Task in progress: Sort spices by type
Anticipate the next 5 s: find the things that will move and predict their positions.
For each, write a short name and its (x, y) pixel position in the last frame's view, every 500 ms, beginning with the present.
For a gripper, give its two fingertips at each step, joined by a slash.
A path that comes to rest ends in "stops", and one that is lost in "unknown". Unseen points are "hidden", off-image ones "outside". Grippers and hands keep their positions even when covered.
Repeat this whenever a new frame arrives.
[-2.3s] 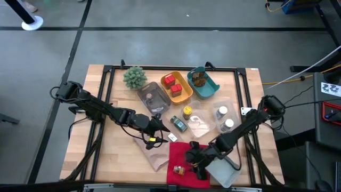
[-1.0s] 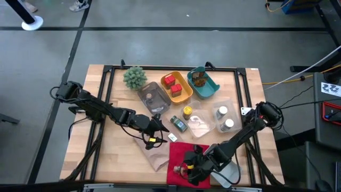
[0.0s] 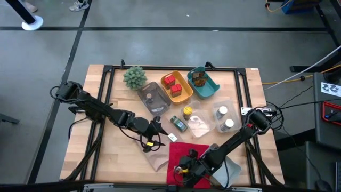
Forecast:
small brown spice jar with silver lid: (179, 170) (179, 170) (179, 170) (176, 164) (170, 153) (167, 151) (164, 149) (164, 150) (164, 150) (164, 149) (165, 147)
robot's left gripper: (168, 135)/(165, 145) (168, 135)/(165, 145) (168, 135)/(165, 145) (168, 135)/(166, 145) (167, 144)/(162, 153) (166, 145)/(162, 154) (166, 145)/(161, 155) (165, 147)/(162, 153) stops
robot's right gripper: (181, 174)/(183, 165) (180, 174)/(182, 165) (179, 172)/(181, 165) (177, 169)/(178, 162) (170, 157)/(172, 150) (165, 156)/(167, 148) (163, 153)/(165, 146) (162, 154)/(164, 146) (162, 155)/(164, 147) (162, 158)/(164, 147) (169, 154)/(170, 144)

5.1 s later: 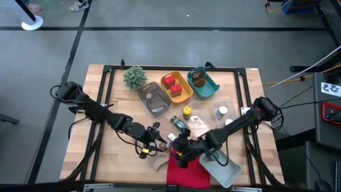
small brown spice jar with silver lid: (165, 147) (161, 120) hidden hidden hidden hidden hidden hidden hidden hidden hidden
robot's left gripper: (167, 144)/(164, 151) (166, 121)/(165, 127) (153, 97)/(154, 103) (147, 98)/(149, 103) (147, 101)/(149, 106) (147, 101)/(149, 106) (147, 100)/(150, 106) (147, 96)/(150, 103) stops
robot's right gripper: (171, 153)/(172, 143) (179, 148)/(181, 138) (180, 148)/(182, 137) (180, 148)/(182, 137) (180, 148)/(182, 137) (180, 148)/(182, 137) (180, 147)/(182, 137) (176, 139)/(179, 130) (172, 128)/(177, 120) (173, 123)/(179, 117) (174, 127)/(180, 120)

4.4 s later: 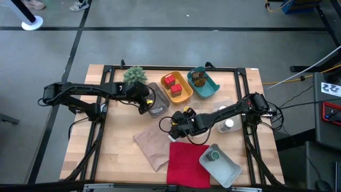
robot's left gripper: (148, 96)/(150, 103) (148, 96)/(150, 103) (149, 98)/(151, 105) (162, 109)/(162, 118) (174, 113)/(173, 122) (176, 115)/(174, 123) (175, 114)/(172, 121) (175, 116)/(172, 123) (175, 117)/(172, 124) (176, 119)/(173, 125) (174, 120)/(171, 126)
robot's right gripper: (172, 123)/(179, 117) (173, 126)/(179, 119) (179, 127)/(185, 121) (179, 128)/(185, 121) (182, 133)/(188, 125) (184, 139)/(189, 131) (185, 146)/(189, 138) stops

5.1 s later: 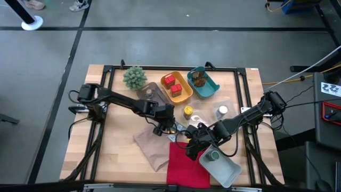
green-capped spice bottle: (177, 127) (174, 131) (170, 136) (168, 138) (167, 139) (167, 141) (168, 144) (168, 146) (168, 147) (167, 149) (169, 151)
robot's left gripper: (173, 120)/(171, 126) (167, 126)/(164, 132) (165, 128)/(162, 135) (165, 129)/(162, 136) (162, 129)/(159, 136) (162, 133)/(160, 140) (165, 138)/(162, 146) (166, 143)/(163, 150) (167, 144)/(164, 151) (167, 145)/(162, 154) (167, 145)/(163, 154)
robot's right gripper: (186, 147)/(190, 139) (179, 137)/(184, 129) (176, 139)/(181, 130) (175, 140)/(179, 132) (172, 146)/(176, 137) (172, 151)/(176, 141) (167, 151)/(170, 141) (166, 152)/(168, 142) (166, 153)/(168, 145) (168, 157)/(170, 149) (170, 162)/(172, 153)

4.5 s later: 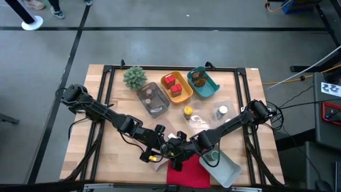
green-capped spice bottle: (167, 149) (169, 151) (171, 154) (176, 155) (184, 156) (202, 162) (215, 169) (221, 175) (221, 173) hidden hidden
robot's left gripper: (167, 145)/(162, 154) (167, 145)/(163, 154) (171, 146)/(168, 155) (176, 148)/(172, 157) (173, 146)/(170, 156) (168, 144)/(164, 153) (168, 144)/(164, 153) (168, 144)/(164, 153) (168, 144)/(164, 153) (168, 144)/(164, 153) (165, 141)/(161, 151)
robot's right gripper: (168, 157)/(170, 149) (170, 162)/(172, 153) (170, 161)/(172, 153) (169, 161)/(170, 153) (176, 163)/(178, 154) (201, 169)/(203, 162) (220, 170)/(223, 163) (221, 170)/(225, 163) (218, 170)/(222, 163) (219, 172)/(224, 164) (224, 175)/(229, 167)

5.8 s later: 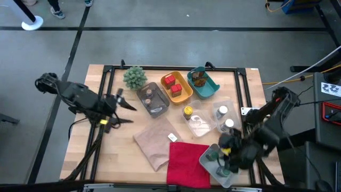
robot's left gripper: (138, 111)/(135, 122) (120, 95)/(119, 105) (122, 98)/(121, 107) (118, 96)/(118, 104) (126, 101)/(126, 109) (128, 101)/(129, 108) (128, 100)/(129, 107) (128, 100)/(129, 106) (128, 99)/(129, 106) (127, 99)/(129, 107) (130, 102)/(131, 109)
robot's right gripper: (220, 159)/(222, 149) (214, 123)/(216, 113) (225, 100)/(225, 90) (213, 106)/(211, 97) (212, 102)/(210, 95) (220, 104)/(218, 97) (221, 104)/(220, 97) (216, 100)/(217, 93) (219, 87)/(224, 81) (219, 87)/(224, 82) (214, 97)/(217, 90)

